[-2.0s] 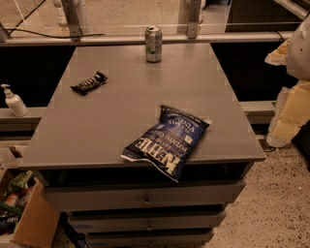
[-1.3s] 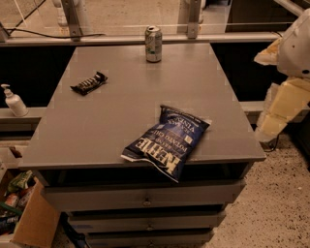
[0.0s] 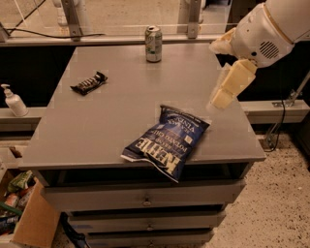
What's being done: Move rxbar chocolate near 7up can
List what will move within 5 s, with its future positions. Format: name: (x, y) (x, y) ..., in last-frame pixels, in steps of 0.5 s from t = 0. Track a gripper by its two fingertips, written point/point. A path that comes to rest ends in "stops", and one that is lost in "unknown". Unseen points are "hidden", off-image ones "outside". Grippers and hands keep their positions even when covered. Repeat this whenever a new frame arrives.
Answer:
robot gripper: (211, 108)/(210, 47) (188, 110)/(192, 53) (164, 109)/(172, 58) (141, 106)/(152, 60) (118, 101)/(133, 59) (112, 102)/(128, 60) (107, 103)/(124, 61) (98, 99)/(118, 61) (90, 97)/(112, 63) (83, 95)/(106, 66) (78, 94)/(99, 69)

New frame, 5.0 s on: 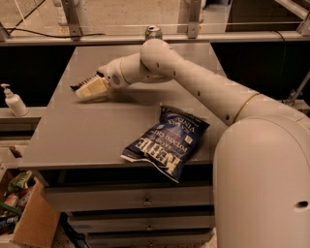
black rxbar chocolate bar: (89, 83) (84, 86) (86, 86) (93, 85) (106, 80) (123, 74) (139, 68) (140, 68) (147, 62) (153, 56) (157, 55)
robot gripper: (78, 94)/(99, 69) (85, 88)/(95, 75) (91, 86)/(97, 77) (100, 81)/(103, 76) (114, 76)/(116, 72) (131, 71)/(132, 66) (148, 65)/(148, 61) (148, 65)/(149, 61) (155, 59)/(157, 55) (160, 52)/(162, 48) (164, 50)/(166, 46)

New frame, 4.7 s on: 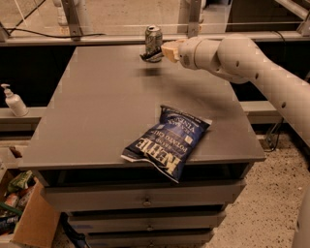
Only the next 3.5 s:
black rxbar chocolate bar: (155, 54) (158, 56) (159, 58) (159, 60) (158, 62) stops
robot gripper: (162, 50)/(164, 46) (165, 51)/(167, 47) (167, 53)/(169, 49) (168, 56)/(170, 52) (168, 59)/(170, 54) (159, 68)/(178, 47) (162, 70)/(190, 41) (169, 69)/(200, 37)

